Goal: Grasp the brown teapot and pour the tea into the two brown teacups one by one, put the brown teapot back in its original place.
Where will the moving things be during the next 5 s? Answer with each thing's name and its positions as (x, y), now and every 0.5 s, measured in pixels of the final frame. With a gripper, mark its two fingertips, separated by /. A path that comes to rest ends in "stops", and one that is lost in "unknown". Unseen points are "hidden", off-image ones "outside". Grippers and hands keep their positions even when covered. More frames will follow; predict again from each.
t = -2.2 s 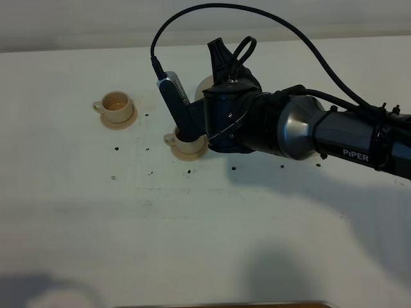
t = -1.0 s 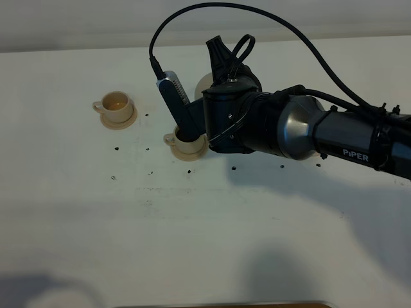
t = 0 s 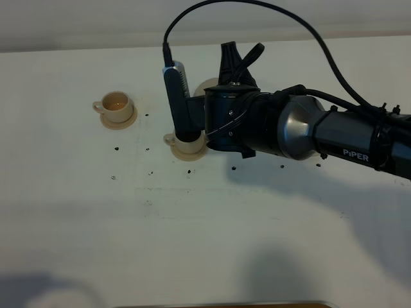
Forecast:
brown teapot: (216, 101) (210, 115) (204, 130) (203, 137) (206, 139) (208, 139) (184, 96) (168, 86) (157, 78) (155, 77) (152, 77)
black robot gripper: (239, 104)/(238, 95) (230, 124)/(232, 116) (222, 144)/(227, 137) (220, 153)/(227, 147) (224, 155)/(230, 148) (226, 155)/(232, 148) (205, 108)/(209, 100) (191, 95)/(194, 87) (180, 85)/(182, 77) (178, 84)/(180, 75) (176, 82)/(177, 74)

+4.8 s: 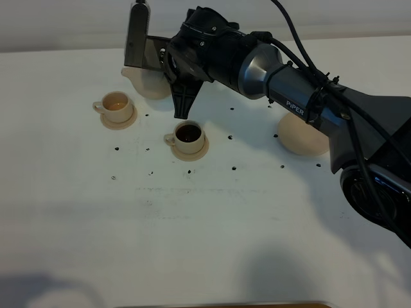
brown teapot: (153, 76) (150, 79) (146, 80) (148, 73) (145, 73) (143, 71) (142, 71) (140, 72) (139, 72) (136, 72) (132, 72)
black robot gripper: (177, 83)/(179, 74) (173, 82)/(174, 74) (170, 81)/(170, 73) (171, 74)/(171, 66) (168, 72)/(166, 64) (165, 68)/(163, 60) (164, 67)/(161, 59) (162, 66)/(158, 58) (160, 65)/(155, 57) (157, 63)/(152, 56) (152, 62)/(147, 56)

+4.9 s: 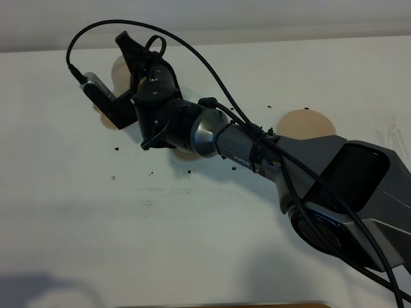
brown teapot: (133, 73) (131, 71) (130, 68) (127, 66) (126, 64) (126, 62) (125, 60) (125, 61) (127, 65) (130, 62) (134, 58)
black robot gripper: (153, 63)/(148, 56) (151, 61)/(146, 55) (149, 59)/(144, 52) (146, 54)/(140, 49) (146, 52)/(140, 46) (145, 49)/(139, 44) (145, 47)/(138, 42) (145, 47)/(138, 42) (146, 52)/(140, 47) (151, 53)/(146, 46) (156, 53)/(153, 45)

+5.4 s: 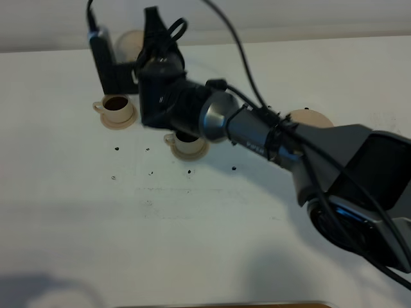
brown teapot: (136, 55) (144, 67) (152, 79) (155, 82) (154, 80) (155, 77) (221, 65) (278, 67) (308, 101) (306, 118) (306, 120)
black robot gripper: (160, 53)/(158, 44) (165, 73)/(166, 65) (170, 93)/(175, 87) (171, 99)/(177, 93) (170, 96)/(176, 90) (171, 92)/(178, 86) (236, 81)/(242, 76) (291, 84)/(298, 79) (321, 119)/(329, 115) (318, 137)/(325, 133) (317, 139)/(325, 135)

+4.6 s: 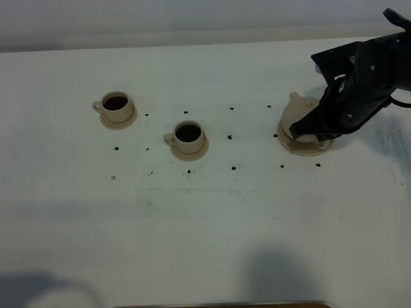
black robot gripper: (317, 139)/(325, 135) (317, 139)/(325, 135) (317, 146)/(329, 142) outside outside outside outside outside outside outside outside

